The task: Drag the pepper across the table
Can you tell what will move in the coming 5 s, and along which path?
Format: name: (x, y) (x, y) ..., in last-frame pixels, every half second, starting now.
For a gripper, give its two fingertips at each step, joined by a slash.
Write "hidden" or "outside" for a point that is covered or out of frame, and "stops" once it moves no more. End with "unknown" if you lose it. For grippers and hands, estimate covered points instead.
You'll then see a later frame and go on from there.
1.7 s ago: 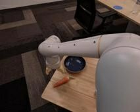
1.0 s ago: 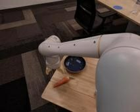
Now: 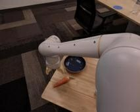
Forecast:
robot's right gripper: (49, 75)/(63, 73) (49, 75)/(63, 73) (49, 75)/(63, 73) (49, 75)/(63, 73) (49, 75)/(63, 73) (49, 75)/(63, 74) (52, 79)/(65, 78) (55, 81)/(68, 81) (57, 81)/(70, 82) (58, 81)/(71, 83) (58, 80)/(70, 82)

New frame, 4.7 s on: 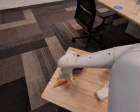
orange pepper: (62, 82) (61, 80) (60, 79) (58, 76) (59, 72) stops
robot's right gripper: (58, 81)/(71, 83) (56, 80)/(69, 81) (49, 78)/(61, 77) (33, 78)/(46, 73) (38, 76)/(51, 72) (49, 73)/(62, 70) (54, 74)/(67, 72) (56, 75)/(69, 75) (56, 76)/(68, 75) (55, 75)/(67, 74) (57, 74)/(68, 74)

